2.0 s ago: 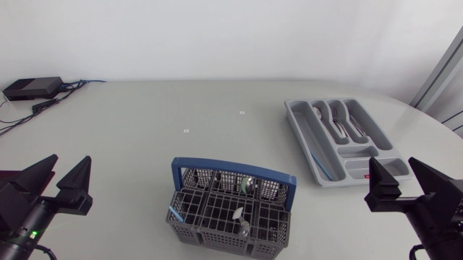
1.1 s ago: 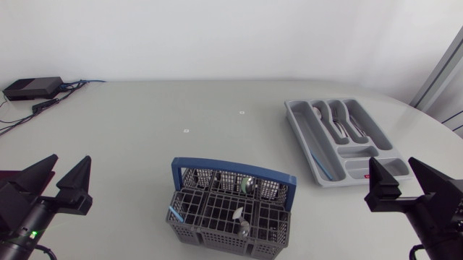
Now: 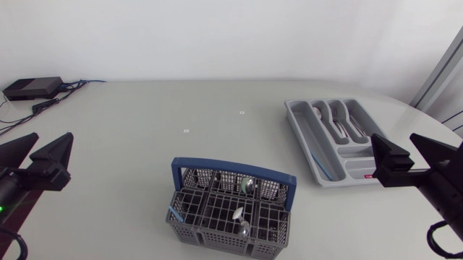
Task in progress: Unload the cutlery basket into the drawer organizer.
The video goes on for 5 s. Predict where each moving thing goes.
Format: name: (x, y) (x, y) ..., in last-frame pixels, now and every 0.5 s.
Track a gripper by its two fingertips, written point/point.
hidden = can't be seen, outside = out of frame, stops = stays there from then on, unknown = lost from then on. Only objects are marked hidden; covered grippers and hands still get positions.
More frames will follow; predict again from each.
gray cutlery basket with blue handle: (231, 209) (231, 209) (231, 209) (231, 209) (231, 209) (225, 200) (217, 185) (213, 173) (211, 166) stops
light blue straw: (183, 221) (183, 221) (183, 221) (183, 221) (183, 221) (178, 213) (173, 199) (172, 187) (171, 179) stops
white plastic spoon: (238, 220) (238, 220) (238, 220) (238, 220) (238, 220) (233, 209) (226, 192) (223, 178) (221, 170) stops
small metal spoon: (243, 233) (243, 233) (243, 233) (243, 233) (243, 233) (239, 220) (233, 201) (229, 187) (226, 178) stops
large metal spoon: (247, 194) (247, 194) (247, 194) (247, 194) (247, 194) (240, 184) (231, 171) (227, 160) (225, 154) stops
robot's left gripper: (42, 139)/(83, 140) (77, 138)/(110, 143) (119, 155)/(136, 179) (147, 190)/(148, 204) (156, 230)/(154, 237) (163, 225)/(161, 231) (164, 202)/(163, 207) (165, 191)/(164, 196) (152, 173)/(150, 186) (149, 171)/(144, 204) (162, 161)/(161, 190)
robot's right gripper: (369, 136)/(411, 137) (354, 139)/(393, 138) (328, 173)/(357, 154) (313, 192)/(316, 186) (292, 219)/(292, 218) (279, 207)/(279, 207) (267, 182)/(267, 182) (262, 167)/(262, 167) (272, 176)/(285, 155) (286, 192)/(302, 162) (286, 196)/(302, 164)

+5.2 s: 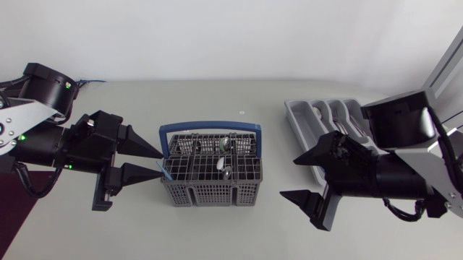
light blue straw: (171, 179) (171, 179) (171, 179) (160, 163) (142, 132) (179, 149) (219, 160) (235, 161) (244, 164) (272, 158) (308, 143)
robot's left gripper: (164, 163)/(164, 186) (167, 174)/(168, 181) (167, 177)/(167, 179) (155, 160)/(155, 163) (132, 127)/(133, 131) (158, 132)/(158, 136) (211, 153)/(210, 156) (233, 153)/(232, 156) (236, 149)/(235, 152) (217, 95)/(219, 125) (183, 95)/(195, 124)
robot's right gripper: (280, 197)/(295, 164) (260, 202)/(274, 166) (247, 203)/(261, 166) (240, 202)/(254, 163) (231, 194)/(246, 153) (236, 189)/(252, 141) (241, 198)/(255, 152) (243, 189)/(251, 163) (245, 183)/(246, 180) (266, 184)/(266, 183) (319, 153)/(320, 153)

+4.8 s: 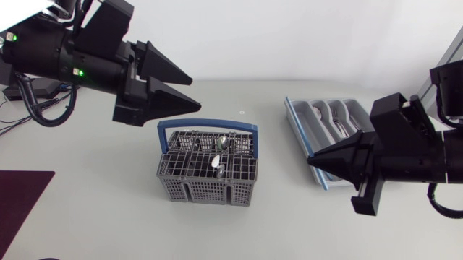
light blue straw: (307, 143) (310, 143) (313, 144) (315, 148) (318, 153) stops
robot's left gripper: (193, 89)/(202, 120) (170, 108)/(184, 140) (154, 124)/(169, 157) (150, 136)/(165, 169) (150, 140)/(164, 175) (156, 143)/(170, 181) (168, 144)/(182, 183) (191, 147)/(207, 179) (204, 148)/(217, 174) (213, 158)/(218, 168) (215, 159)/(217, 163)
robot's right gripper: (307, 163)/(307, 162) (324, 149)/(325, 148) (318, 150)/(318, 149) (313, 153)/(316, 153) (310, 135)/(327, 132) (291, 132)/(313, 124) (274, 142)/(295, 130) (278, 153)/(298, 140) (283, 154)/(303, 142) (286, 156)/(306, 144) (288, 158)/(307, 145)

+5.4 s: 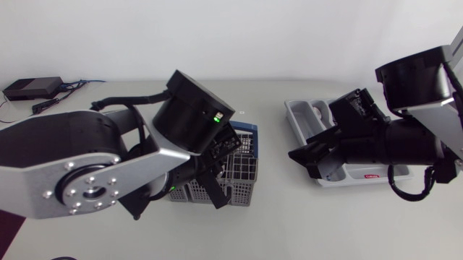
gray cutlery basket with blue handle: (208, 164) (208, 164) (208, 164) (208, 164) (208, 164) (208, 164) (208, 164) (212, 165) (214, 159) stops
white plastic spoon: hidden (211, 150) (211, 150) hidden hidden hidden (208, 158) (214, 162) (216, 152) hidden (205, 142)
robot's left gripper: (215, 153)/(217, 157) (208, 141)/(210, 146) (207, 138)/(209, 142) (205, 141)/(208, 146) (211, 146)/(215, 151) (205, 155)/(209, 160) (205, 154)/(209, 159) (207, 156)/(211, 160) (206, 145)/(208, 146) (207, 144)/(209, 146) (197, 135)/(199, 137)
robot's right gripper: (288, 157)/(307, 144) (283, 160)/(302, 145) (279, 162)/(298, 146) (278, 163)/(297, 146) (278, 163)/(297, 146) (279, 166)/(297, 150) (261, 182)/(277, 160) (257, 191)/(272, 166) (252, 197)/(267, 173) stops

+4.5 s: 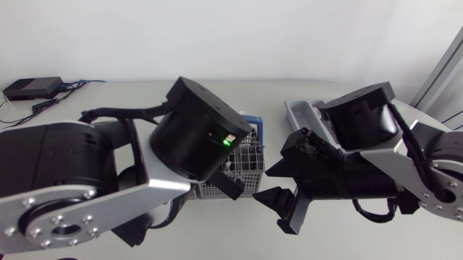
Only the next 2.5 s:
white plastic spoon: hidden (205, 142) (218, 150) (234, 163) (253, 165) (258, 166)
robot's left gripper: (207, 144)/(209, 146) (197, 135)/(199, 137) (189, 124)/(192, 126) (220, 158)/(222, 159) (238, 157)/(240, 158) (240, 156)/(243, 157)
robot's right gripper: (252, 199)/(267, 175) (252, 198)/(266, 174) (256, 198)/(270, 170) (259, 192)/(276, 157) (249, 190)/(265, 158) (251, 178)/(259, 162)

